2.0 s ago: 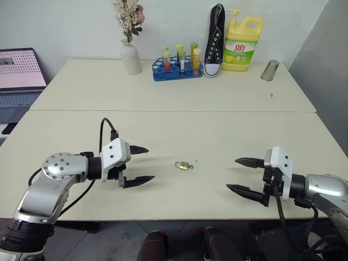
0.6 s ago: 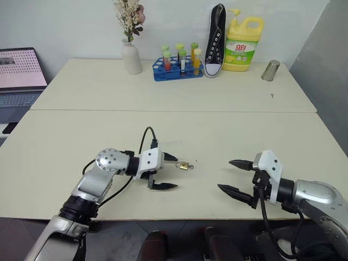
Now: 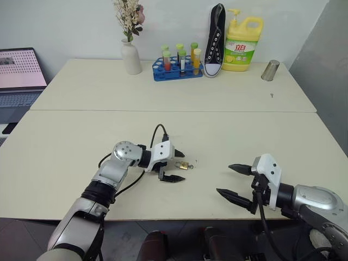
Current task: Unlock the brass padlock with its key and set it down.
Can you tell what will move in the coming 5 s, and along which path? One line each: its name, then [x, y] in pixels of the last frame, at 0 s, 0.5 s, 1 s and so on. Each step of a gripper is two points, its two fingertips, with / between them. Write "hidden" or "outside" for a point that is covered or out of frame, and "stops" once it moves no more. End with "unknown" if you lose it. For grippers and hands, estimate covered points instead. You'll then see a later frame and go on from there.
brass padlock: [182, 165] [182, 165] [182, 165] [183, 154] [183, 157] [184, 155] [186, 152] [186, 153] [183, 150] stops
small metal key: [190, 167] [191, 166] [190, 165] [192, 154] hidden hidden hidden hidden [192, 150] stops
left gripper: [185, 156]/[185, 179] [187, 162]/[187, 174] [186, 162]/[186, 170] [187, 149]/[185, 159] [187, 151]/[184, 160] [188, 149]/[185, 158] [189, 147]/[186, 156] [190, 148]/[188, 157] [186, 145]/[185, 154] stops
right gripper: [228, 166]/[216, 189] [228, 166]/[215, 189] [227, 163]/[215, 186] [225, 156]/[213, 177] [214, 149]/[205, 166] [202, 150]/[198, 161] [191, 151]/[190, 156] [191, 151]/[191, 156] [195, 148]/[190, 159] [192, 151]/[191, 154] [191, 152]/[191, 154]

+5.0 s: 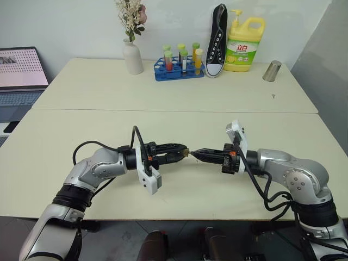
left gripper: [186, 147]/[185, 156] [186, 148]/[184, 156] [186, 149]/[184, 157] [186, 150]/[184, 158] [187, 150]/[185, 158] [187, 147]/[185, 156] [187, 148]/[185, 157] [188, 148]/[185, 158] [184, 143]/[183, 148] [180, 139]/[181, 139] [181, 144]/[183, 141]
right gripper: [191, 152]/[191, 154] [191, 154]/[190, 155] [191, 156]/[191, 155] [192, 157]/[191, 157] [201, 160]/[194, 178] [194, 147]/[183, 164] [188, 149]/[182, 158] [184, 151]/[182, 154] [186, 150]/[185, 154] [189, 150]/[187, 154] [190, 150]/[189, 154]

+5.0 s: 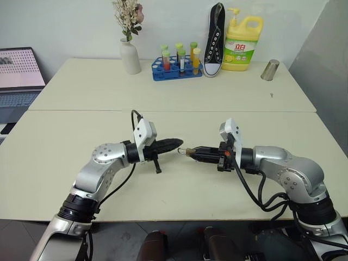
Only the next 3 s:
brass padlock: [185, 152] [185, 152] [185, 152] [186, 153] [186, 155] [187, 164] [190, 167]
left gripper: [181, 144]/[183, 141] [182, 150]/[184, 147] [182, 154]/[184, 151] [183, 155]/[185, 153] [184, 156]/[185, 154] [161, 174]/[158, 188] [169, 153]/[167, 184]
right gripper: [190, 150]/[189, 154] [190, 150]/[189, 155] [190, 150]/[189, 155] [190, 151]/[189, 157] [191, 154]/[189, 159] [192, 163]/[190, 168] [193, 167]/[191, 170]

